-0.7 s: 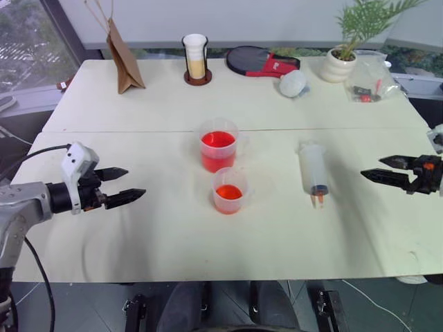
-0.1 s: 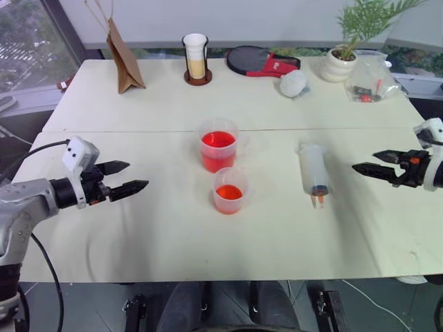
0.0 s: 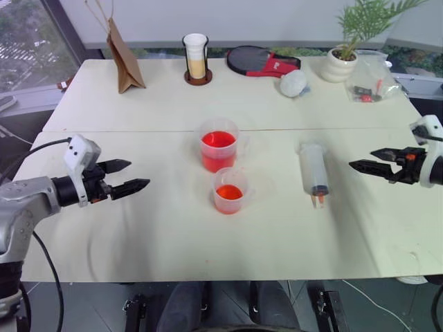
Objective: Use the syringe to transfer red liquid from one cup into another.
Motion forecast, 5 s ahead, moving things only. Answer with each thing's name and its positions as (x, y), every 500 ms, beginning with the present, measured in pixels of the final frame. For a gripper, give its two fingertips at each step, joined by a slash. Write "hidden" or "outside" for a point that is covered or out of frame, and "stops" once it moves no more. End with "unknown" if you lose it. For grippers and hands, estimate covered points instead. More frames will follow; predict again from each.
clear plastic syringe: (314, 169) (313, 168) (311, 167) (296, 76) (232, 68) (209, 85) (202, 99) (205, 98) (204, 98) (201, 95) (213, 68)
left gripper: (132, 163)/(150, 181) (153, 144)/(170, 167) (175, 125)/(190, 154) (159, 114)/(177, 140) (152, 81)/(169, 110) (166, 50)/(182, 82) (184, 31)/(197, 60) (197, 50)/(200, 59) (196, 46)/(198, 55) (179, 51)/(186, 68) (162, 73)/(173, 92)
right gripper: (348, 163)/(370, 153) (322, 164)/(343, 151) (296, 164)/(317, 149) (284, 71)/(300, 64) (219, 68)/(238, 59) (197, 86)/(215, 75) (190, 100)/(208, 86) (193, 99)/(210, 87) (192, 101)/(209, 89) (190, 100)/(207, 88) (201, 63)/(222, 54)

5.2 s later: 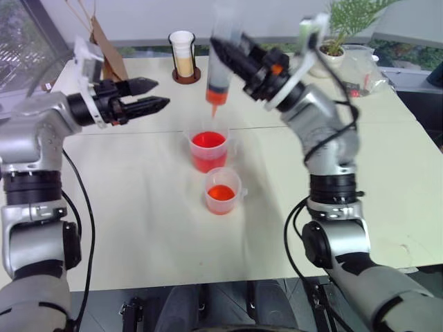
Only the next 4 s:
clear plastic syringe: (222, 50) (227, 115) (222, 134) (223, 137) (223, 140) (226, 146) (236, 128) (289, 107) (316, 140)
left gripper: (159, 83)/(170, 100) (177, 78)/(187, 97) (202, 47)/(208, 69) (213, 64)/(216, 80) (224, 82)/(224, 91) (225, 94)/(224, 102) (205, 87)/(206, 99) (196, 113)/(200, 133) (206, 139)/(211, 163)
right gripper: (210, 38)/(233, 31) (213, 120)/(235, 107) (209, 138)/(230, 126) (209, 141)/(230, 129) (210, 145)/(230, 131) (213, 145)/(232, 131) (223, 126)/(244, 113) (278, 102)/(296, 95) (305, 125)/(323, 120)

